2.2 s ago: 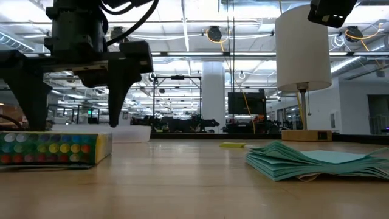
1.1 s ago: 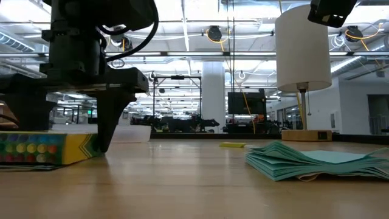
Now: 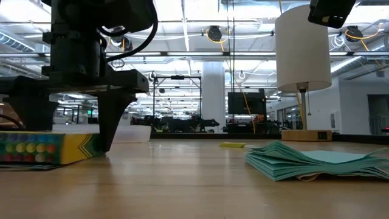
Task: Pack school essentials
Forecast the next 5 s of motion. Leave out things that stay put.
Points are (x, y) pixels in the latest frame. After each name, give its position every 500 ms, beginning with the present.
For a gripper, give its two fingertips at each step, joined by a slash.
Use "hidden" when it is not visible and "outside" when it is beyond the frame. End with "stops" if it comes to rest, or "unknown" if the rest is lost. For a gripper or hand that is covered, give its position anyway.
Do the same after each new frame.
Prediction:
yellow and green crayon box: (43, 148) (44, 148) (44, 148) (44, 147) (47, 143) (70, 123) (95, 99) (101, 91) (101, 96) (100, 106) (92, 117)
robot's left gripper: (47, 154)/(105, 153) (46, 154)/(104, 153) (47, 154)/(104, 153) (52, 154)/(101, 153) (54, 153)/(100, 153) (74, 138)/(115, 137) (105, 109)/(134, 104) (113, 97)/(130, 92) (117, 99)/(122, 97) (111, 112)/(113, 111) (109, 121)/(109, 121)
robot's right gripper: outside/(317, 13) outside/(317, 13) outside/(316, 14) outside/(316, 13) outside/(316, 13) outside/(315, 12) outside/(308, 13) outside/(284, 19) outside/(266, 25) outside/(261, 25) outside/(261, 25)

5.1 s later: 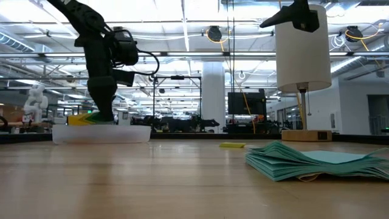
yellow and green crayon box: (91, 120) (89, 120) (88, 120) (88, 131) stops
robot's left gripper: (110, 121)/(109, 121) (110, 121)/(108, 121) (109, 121)/(106, 122) (107, 121)/(104, 122) (123, 102)/(126, 100) (136, 86)/(145, 78) (153, 55)/(162, 37) outside (170, 2)/outside outside (225, 46)/(223, 26)
robot's right gripper: outside/(261, 25) outside/(261, 25) outside/(261, 25) outside/(260, 24) outside/(261, 23) outside/(270, 20) outside/(286, 11) outside/(293, 7) outside outside (315, 21)/(360, 51)

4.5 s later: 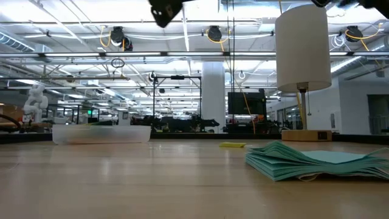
stack of green paper cards: (318, 162) (318, 162) (318, 162) (318, 160) (316, 155) (315, 155) (319, 161) (326, 162) (331, 162) (333, 161) (336, 160)
robot's left gripper: outside (225, 46)/(223, 26) (216, 64)/(215, 43) (216, 110)/(219, 99) (265, 140)/(274, 131) (256, 119)/(265, 108) (250, 148)/(258, 143) (254, 160)/(262, 156) (279, 112)/(286, 103) (279, 175)/(280, 174) (278, 182)/(278, 182)
robot's right gripper: outside (315, 21)/(360, 51) (324, 52)/(362, 88) (321, 78)/(359, 112) (318, 97)/(353, 129) (319, 100)/(355, 132) (318, 98)/(355, 131) (320, 104)/(358, 136) (329, 103)/(369, 136) (321, 104)/(362, 136) (317, 128)/(359, 159)

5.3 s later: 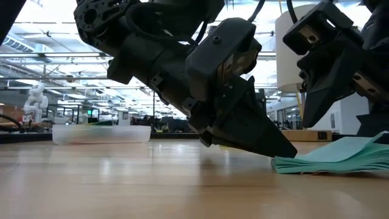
stack of green paper cards: (338, 159) (337, 156) (339, 153) (260, 157) (240, 158) (240, 158) (257, 159) (265, 155) (268, 152) (275, 151) (287, 96)
robot's left gripper: (277, 183)/(278, 183) (274, 186)/(275, 186) (274, 186)/(275, 186) (229, 131)/(230, 129) (231, 128)/(235, 122) (221, 152)/(221, 152) (226, 178)/(226, 178) (226, 179)/(226, 179) (227, 179)/(227, 179) (235, 174)/(235, 173) (187, 68)/(190, 48)
robot's right gripper: (313, 134)/(356, 167) (311, 122)/(349, 159) (322, 132)/(337, 147) (319, 112)/(324, 119) (306, 114)/(321, 130) (283, 110)/(317, 144) (273, 124)/(307, 158) (262, 121)/(292, 154) (264, 125)/(283, 147) (277, 140)/(278, 142) (279, 79)/(279, 81)

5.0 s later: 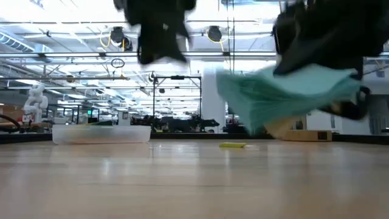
stack of green paper cards: (287, 96) (249, 49) (222, 25) (212, 26) (204, 13) (201, 4) (200, 0) (200, 0) (200, 0) (197, 2) (194, 4)
robot's left gripper: (187, 68)/(190, 48) (206, 13)/outside (205, 7)/outside (204, 49)/(213, 30) (200, 33)/(201, 33) outside (195, 2)/(195, 2) (196, 2)/(195, 2) (195, 4)/(195, 4) (190, 16)/(190, 16) (189, 9)/(188, 9)
robot's right gripper: (279, 79)/(279, 81) (256, 1)/(255, 3) (234, 18)/(233, 18) (221, 32)/(221, 32) (217, 26)/(218, 30) outside outside outside outside outside outside

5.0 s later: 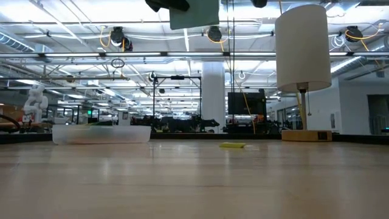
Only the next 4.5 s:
robot's left gripper: (189, 9)/(188, 9) (191, 0)/outside (192, 2)/(192, 1) (193, 3)/(193, 2) (195, 0)/outside outside outside outside outside outside

